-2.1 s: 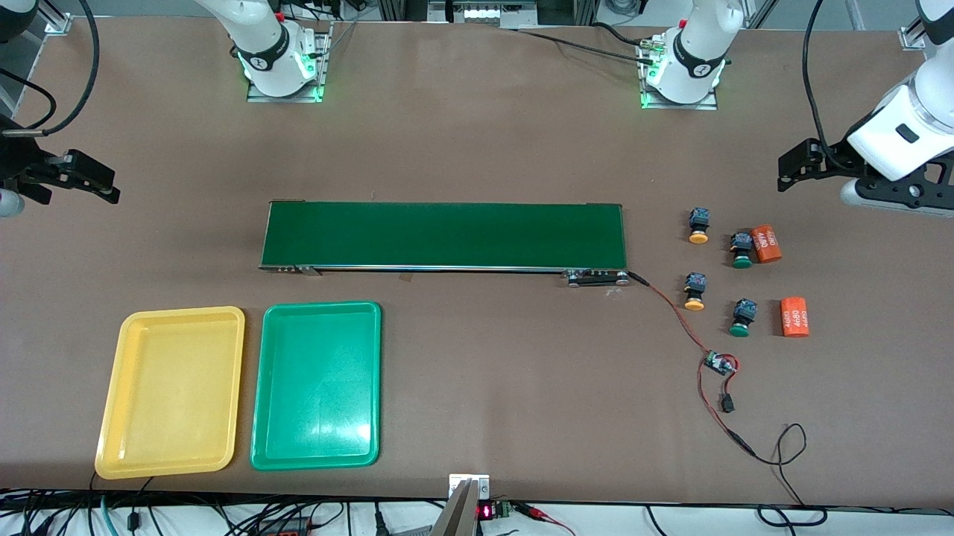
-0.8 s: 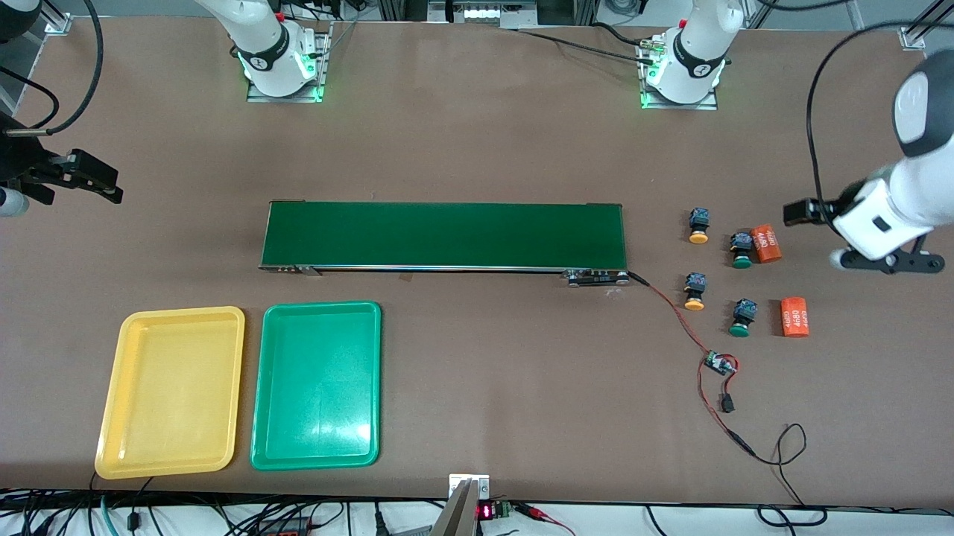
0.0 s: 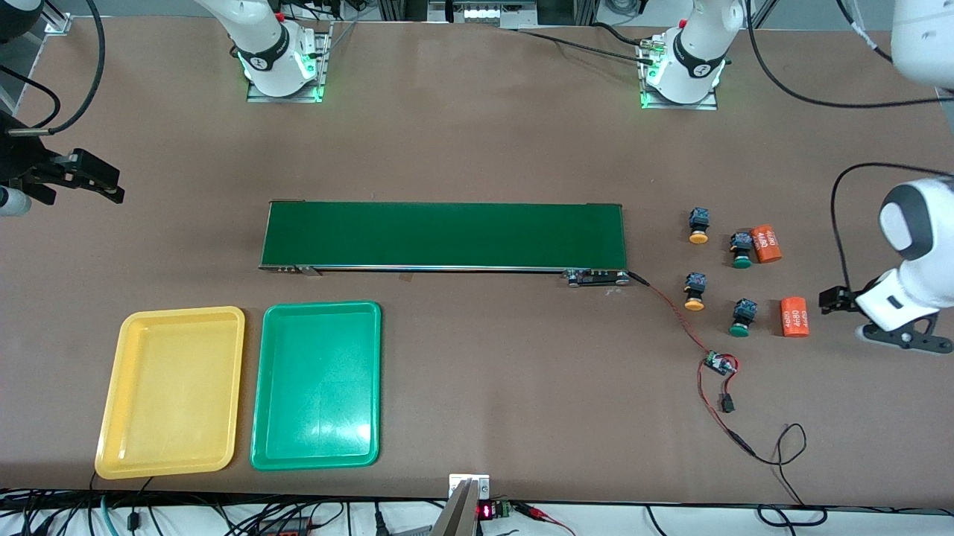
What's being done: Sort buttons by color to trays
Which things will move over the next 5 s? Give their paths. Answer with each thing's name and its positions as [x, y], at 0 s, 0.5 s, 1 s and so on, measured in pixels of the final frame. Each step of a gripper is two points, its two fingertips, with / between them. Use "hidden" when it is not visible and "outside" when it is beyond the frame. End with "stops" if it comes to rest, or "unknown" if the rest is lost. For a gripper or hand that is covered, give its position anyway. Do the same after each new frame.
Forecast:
orange cylinder: [794, 316] [794, 316] [794, 316] [724, 290] [652, 263] [594, 241] [582, 234] [570, 228] [560, 227] [551, 229] [543, 232]
robot's left gripper: [822, 311]/[871, 320] [785, 319]/[825, 326] [780, 313]/[800, 316] [759, 290]/[779, 298] [671, 252]/[683, 270] [594, 230]/[598, 251] [588, 226]/[593, 257] [660, 237]/[679, 279] [723, 254]/[765, 278] [785, 243]/[831, 250] [789, 247]/[828, 243]

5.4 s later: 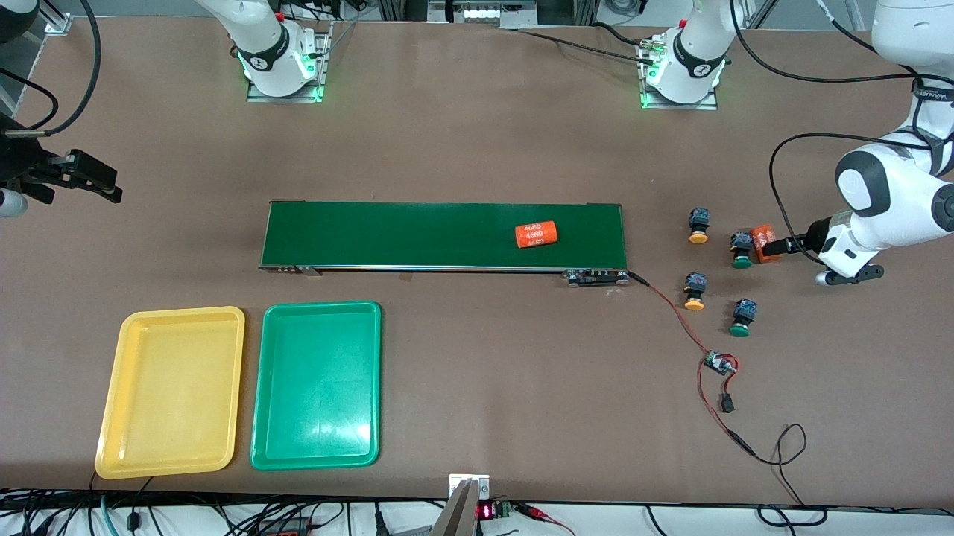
orange cylinder: [535, 234] [526, 234] [515, 234] [506, 234] [497, 234] [487, 234] [478, 234] [469, 233] [460, 233] [451, 232] [442, 232]
orange cylinder: [765, 243] [767, 243] [771, 240] [758, 231] [701, 227] [616, 230] [565, 233] [559, 232] [552, 230] [544, 230] [536, 232]
robot's left gripper: [764, 252]/[798, 246] [757, 248]/[781, 244] [761, 246]/[777, 244] [778, 229]/[795, 229] [687, 223]/[705, 233] [604, 225]/[618, 242] [567, 228]/[572, 248] [566, 222]/[574, 255] [630, 242]/[662, 274] [702, 265]/[747, 275] [689, 282]/[730, 285]

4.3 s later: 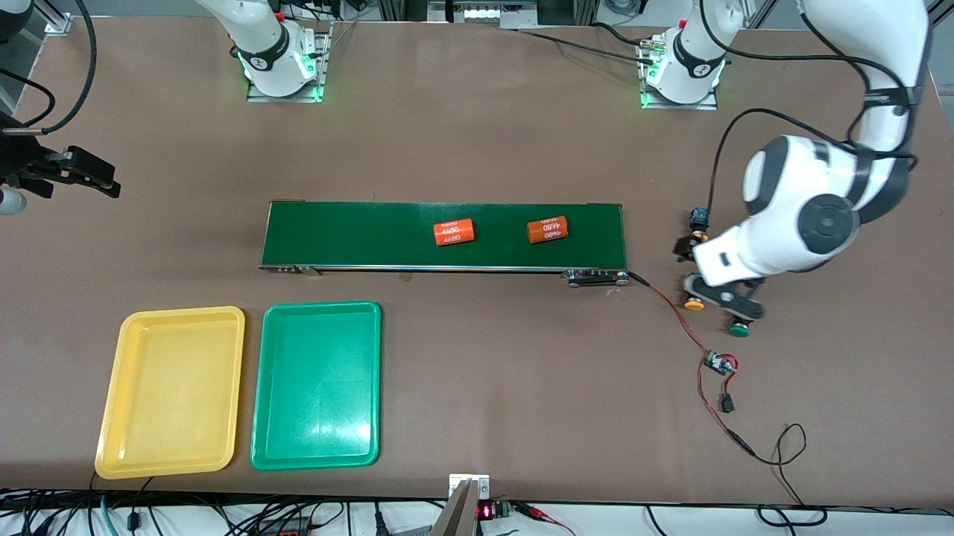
orange cylinder: [453, 232] [445, 232] [436, 232] [425, 232] [416, 232] [406, 231] [396, 231] [388, 231] [378, 231] [369, 231] [359, 231]
orange cylinder: [547, 229] [539, 231] [530, 232] [521, 232] [512, 232] [502, 231] [492, 231] [483, 231] [474, 231] [464, 231] [455, 231]
yellow push button: [695, 290] [695, 290] [695, 290] [694, 286] [686, 273] [606, 246] [553, 230] [549, 232] [541, 232] [531, 232] [522, 232]
robot's left gripper: [681, 259]/[723, 277] [697, 275]/[740, 277] [680, 284]/[719, 292] [684, 282]/[705, 287] [677, 264]/[695, 267] [576, 228]/[594, 230] [547, 225]/[570, 225] [577, 225]/[619, 222] [658, 239]/[700, 235] [676, 221]/[717, 224] [672, 217]/[709, 222]

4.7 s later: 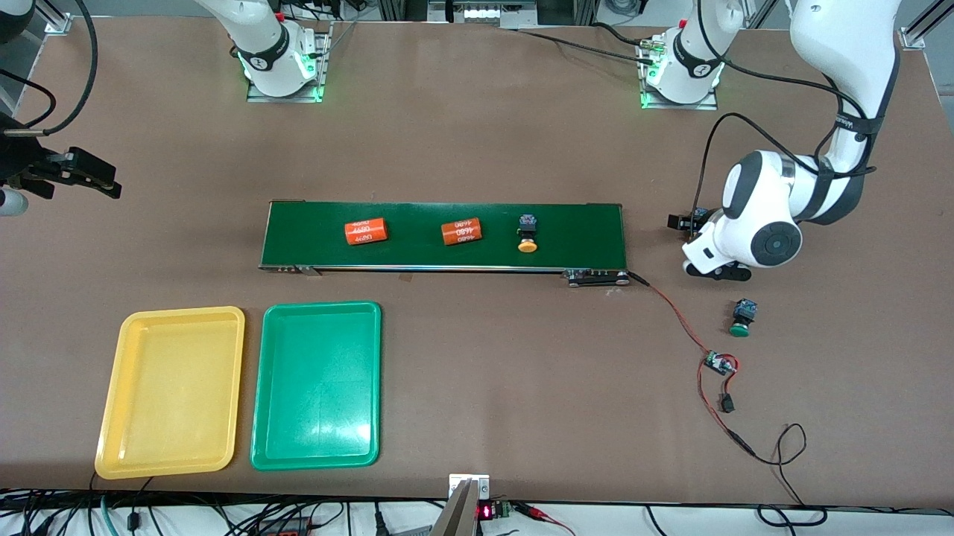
orange cylinder: [365, 231] [355, 231] [346, 231] [336, 231] [326, 231] [317, 231] [308, 231] [298, 231] [290, 229] [279, 229] [268, 229]
orange cylinder: [461, 231] [451, 231] [441, 231] [431, 231] [422, 231] [412, 231] [402, 231] [393, 231] [384, 231] [375, 231] [366, 231]
yellow push button: [528, 232] [518, 232] [508, 232] [498, 232] [488, 232] [478, 232] [469, 232] [460, 232] [451, 232] [442, 232] [432, 232]
yellow push button: [699, 225] [698, 225] [697, 225] [696, 225] [644, 228] [590, 232] [566, 236] [558, 238] [549, 238] [540, 238] [531, 238]
robot's left gripper: [676, 220]/[716, 223] [672, 216]/[709, 221] [683, 217]/[720, 224] [687, 220]/[705, 223] [674, 222]/[693, 224] [580, 228]/[598, 230] [557, 235]/[584, 238] [638, 243]/[682, 243] [710, 269]/[754, 280] [732, 301]/[771, 321] [726, 306]/[762, 326]
robot's right gripper: [54, 193]/[116, 193] [53, 193]/[115, 193] [53, 193]/[115, 193] [55, 193]/[117, 193] [59, 196]/[120, 195] [59, 196]/[120, 196] [60, 196]/[121, 196] [60, 196]/[122, 196] [76, 203]/[135, 201] [228, 233]/[278, 225] [352, 208]/[395, 208]

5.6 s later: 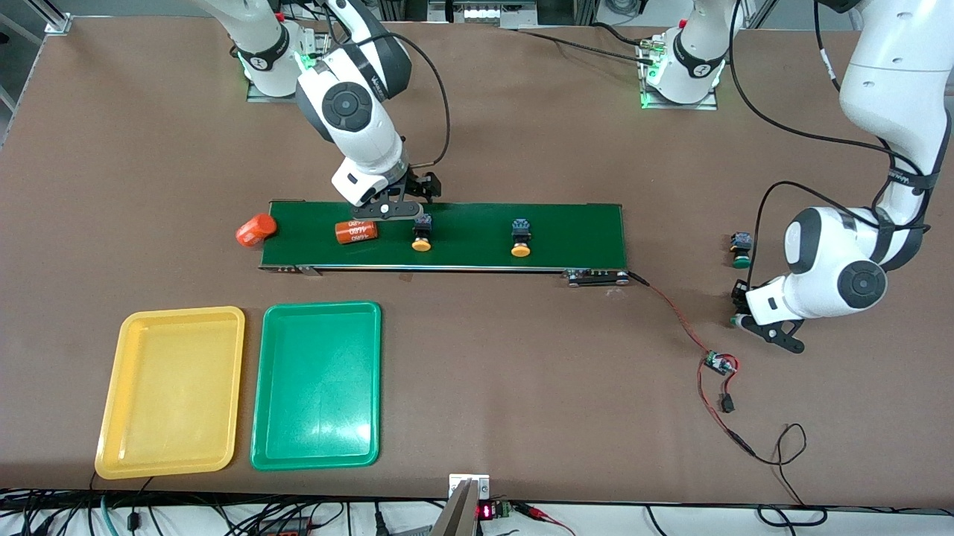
orange cylinder: [255, 229] [247, 250] [238, 270] [237, 274] hidden [237, 274] stops
orange cylinder: [356, 231] [347, 231] [337, 231] [328, 231] [322, 230] [313, 229] [305, 229] [297, 229] [288, 229] [278, 232] [269, 237]
yellow push button: [422, 232] [413, 232] [404, 232] [397, 244] [305, 299] [236, 329] [206, 346] [206, 353] stops
yellow push button: [520, 238] [511, 238] [502, 237] [494, 237] [487, 237] [479, 237] [470, 237] [461, 237] [452, 237] [443, 237] [434, 237]
green push button: [747, 307] [682, 277] [618, 248] [580, 233] [570, 233] [561, 234] [553, 234] [544, 234] [536, 234] [527, 234] [517, 234]
green push button: [741, 249] [741, 249] [741, 249] [741, 249] [741, 249] [741, 249] [741, 249] [741, 249] [741, 249] [737, 247] [706, 243]
robot's left gripper: [736, 301]/[752, 308] [685, 269]/[701, 273] [601, 236]/[618, 239] [569, 225]/[589, 226] [588, 229]/[630, 230] [681, 247]/[727, 247] [738, 254]/[780, 265] [722, 249]/[760, 260] [727, 245]/[752, 252] [736, 234]/[752, 237] [689, 240]/[707, 244]
robot's right gripper: [387, 203]/[428, 201] [390, 217]/[430, 215] [385, 228]/[420, 229] [393, 239]/[410, 240] [302, 296]/[321, 297] [222, 327]/[241, 322] [188, 347]/[206, 341] [193, 353]/[214, 345] [169, 344]/[212, 327] [266, 274]/[312, 270] [358, 231]/[402, 234]

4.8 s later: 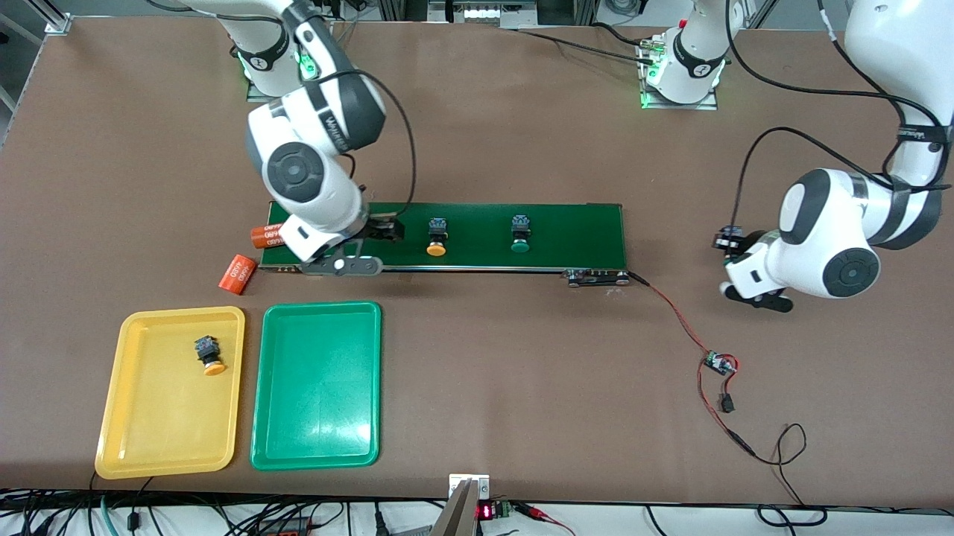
orange cylinder: [237, 274] [237, 274] [232, 273] [221, 272] [217, 271] hidden hidden [228, 274] stops
orange cylinder: [271, 235] [263, 240] [251, 235] [220, 222] [180, 213] [150, 205] [125, 199] [105, 195] [89, 190] [78, 188] [76, 188]
yellow push button: [437, 237] [427, 237] [419, 236] [412, 236] [401, 243] [334, 279] [246, 314] [183, 325] [155, 339] [155, 352] [158, 359]
green push button: [520, 234] [511, 234] [502, 234] [492, 234] [483, 234] [475, 234] [467, 233] [458, 232] [450, 232] [441, 232] [434, 232]
green push button: [733, 244] [644, 239] [592, 236] [579, 235] [571, 235] [562, 235] [553, 235] [545, 235] [536, 235] [529, 235] [520, 235]
robot's left gripper: [717, 241]/[734, 245] [626, 236]/[643, 240] [580, 228]/[597, 232] [583, 236]/[623, 243] [648, 242]/[698, 243] [741, 216]/[800, 221] [781, 178]/[842, 181] [798, 190]/[859, 192] [813, 191]/[872, 189] [797, 195]/[857, 196] [797, 195]/[857, 196]
robot's right gripper: [344, 238]/[389, 240] [382, 218]/[424, 225] [395, 216]/[435, 222] [393, 227]/[433, 232] [398, 236]/[416, 239] [344, 280]/[362, 283] [231, 309]/[250, 310] [183, 320]/[203, 320] [149, 340]/[169, 338] [145, 354]/[165, 351] [133, 354]/[178, 347]

